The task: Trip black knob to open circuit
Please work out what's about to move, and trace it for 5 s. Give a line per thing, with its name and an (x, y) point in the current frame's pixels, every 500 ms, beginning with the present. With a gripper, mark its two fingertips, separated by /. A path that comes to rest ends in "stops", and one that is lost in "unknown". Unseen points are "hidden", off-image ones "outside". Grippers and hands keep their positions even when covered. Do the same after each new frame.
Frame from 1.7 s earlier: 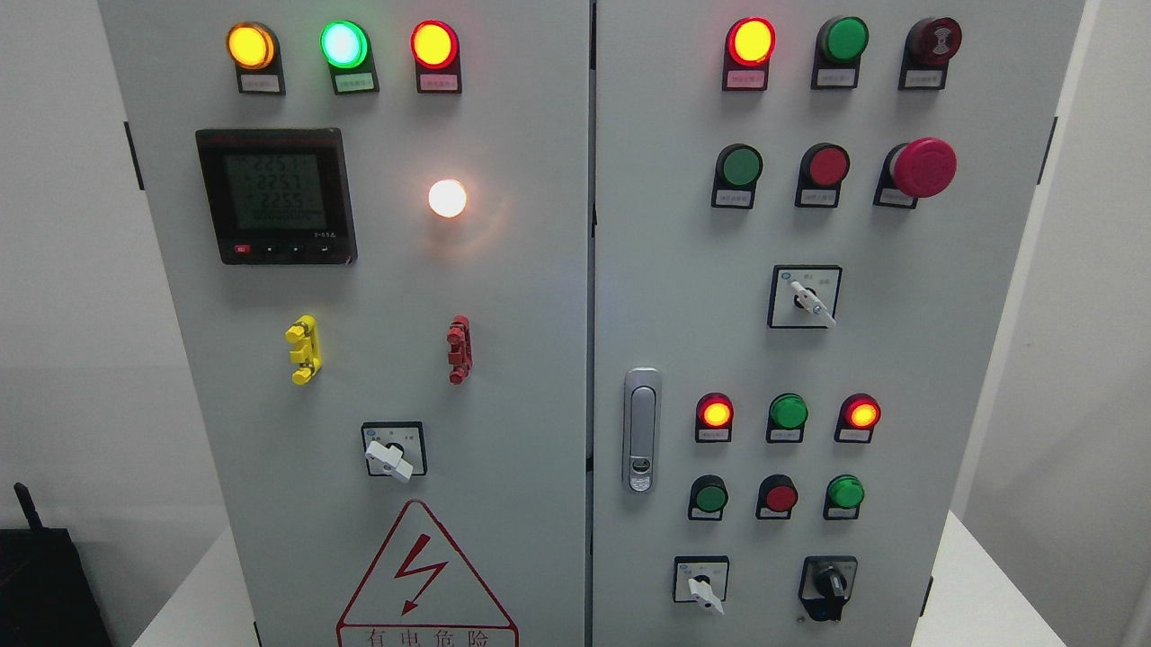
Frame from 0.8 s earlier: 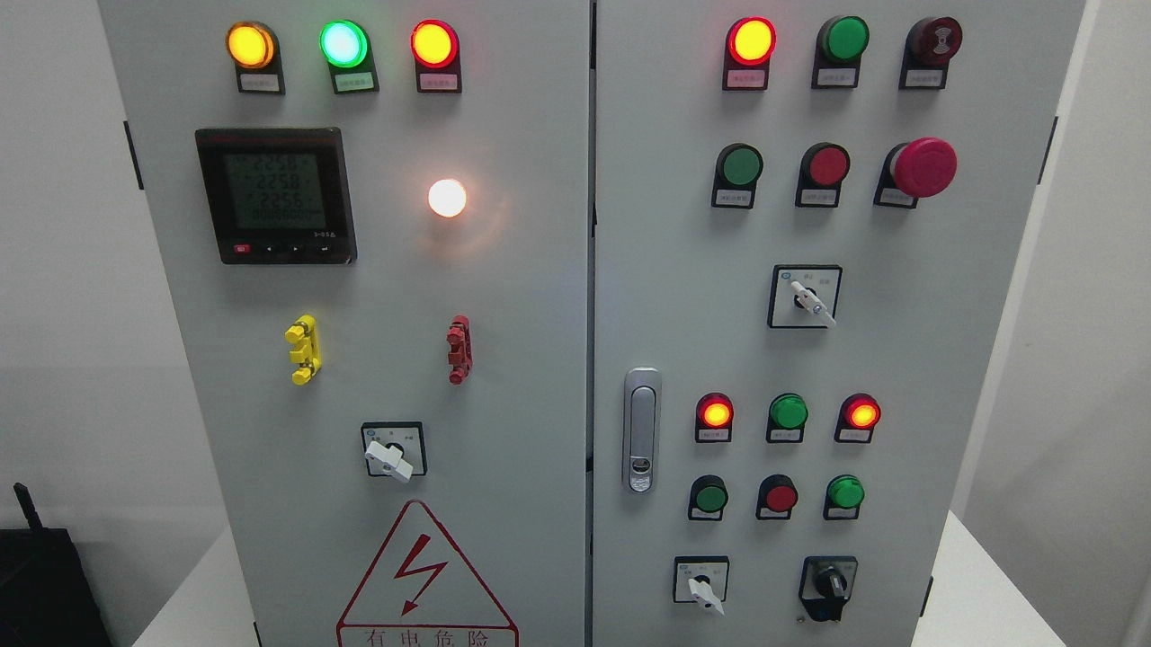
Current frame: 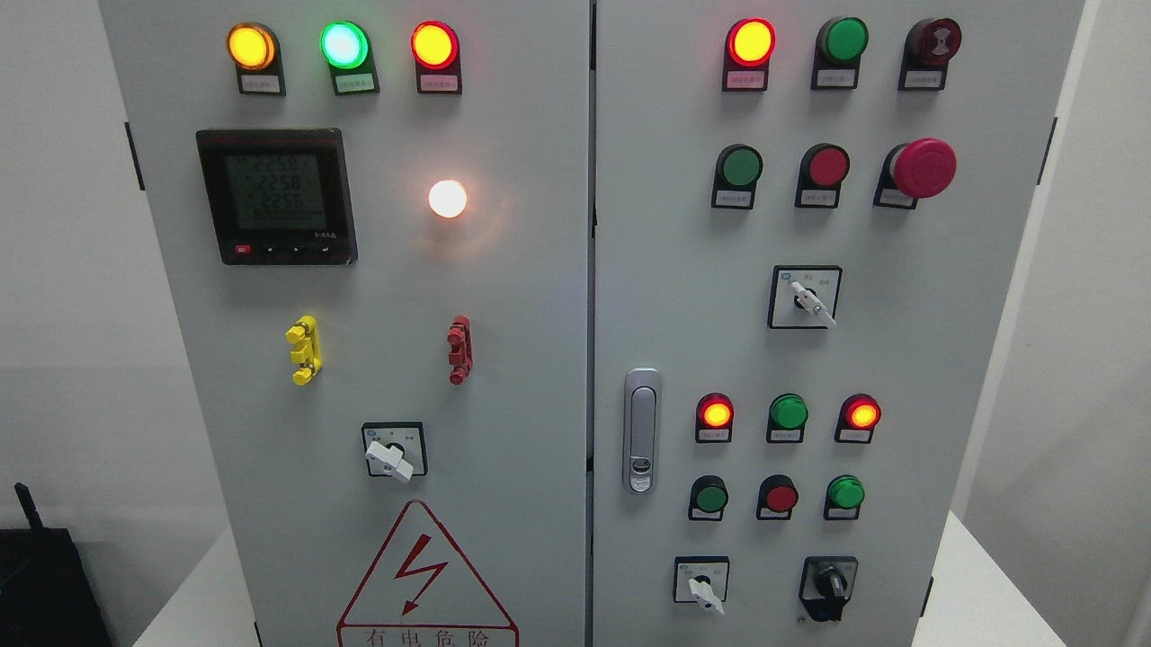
robot gripper: outside outside outside outside outside (842, 643)/(851, 642) (843, 632)/(852, 629) (845, 611)/(854, 606) (841, 611)/(850, 606) stops

